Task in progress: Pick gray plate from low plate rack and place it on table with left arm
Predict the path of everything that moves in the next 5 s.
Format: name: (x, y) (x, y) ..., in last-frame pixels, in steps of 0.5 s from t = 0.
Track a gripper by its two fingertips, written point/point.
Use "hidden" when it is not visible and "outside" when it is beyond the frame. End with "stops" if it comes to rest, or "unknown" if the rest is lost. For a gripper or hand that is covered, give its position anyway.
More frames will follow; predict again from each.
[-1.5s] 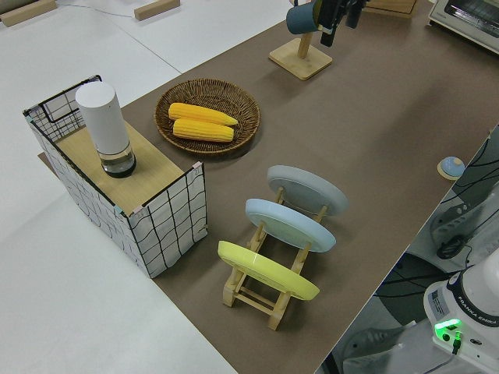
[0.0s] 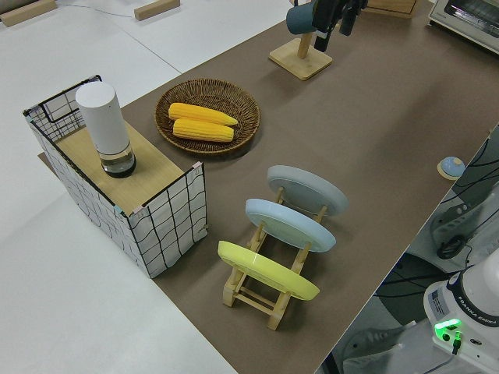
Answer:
gray plate: (307, 191) (307, 191) (307, 191) (307, 191) (307, 191) (308, 190) (308, 188) (307, 186) (311, 171) (318, 145) (326, 121)
black robot gripper: (320, 51)/(345, 34) (308, 90)/(334, 69) (298, 129)/(324, 104) (297, 166)/(320, 138) (295, 202)/(316, 172) (301, 193)/(312, 177) (305, 187)/(310, 179) (305, 184)/(310, 176) (309, 168)/(314, 160) (317, 141)/(321, 133) (325, 118)/(329, 109)

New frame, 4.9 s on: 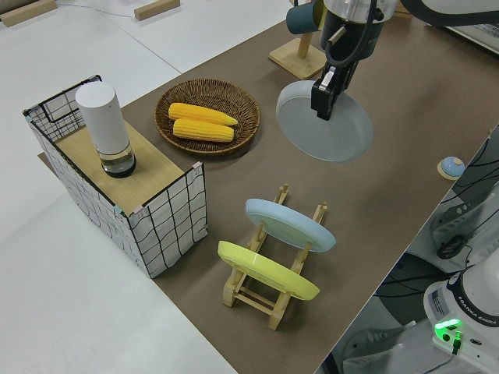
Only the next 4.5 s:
gray plate: (324, 122) (334, 117) (344, 112) (355, 109) (365, 114) (364, 117) (361, 123) (358, 130) (352, 140) (347, 149)
black robot gripper: (324, 118)/(328, 110) (331, 114)/(336, 106) (339, 110)/(343, 102) (347, 108)/(351, 100) (356, 114)/(359, 107) (355, 117)/(358, 110) (352, 125)/(357, 115) (348, 133)/(356, 121) (331, 118)/(346, 101) (313, 102)/(335, 80)

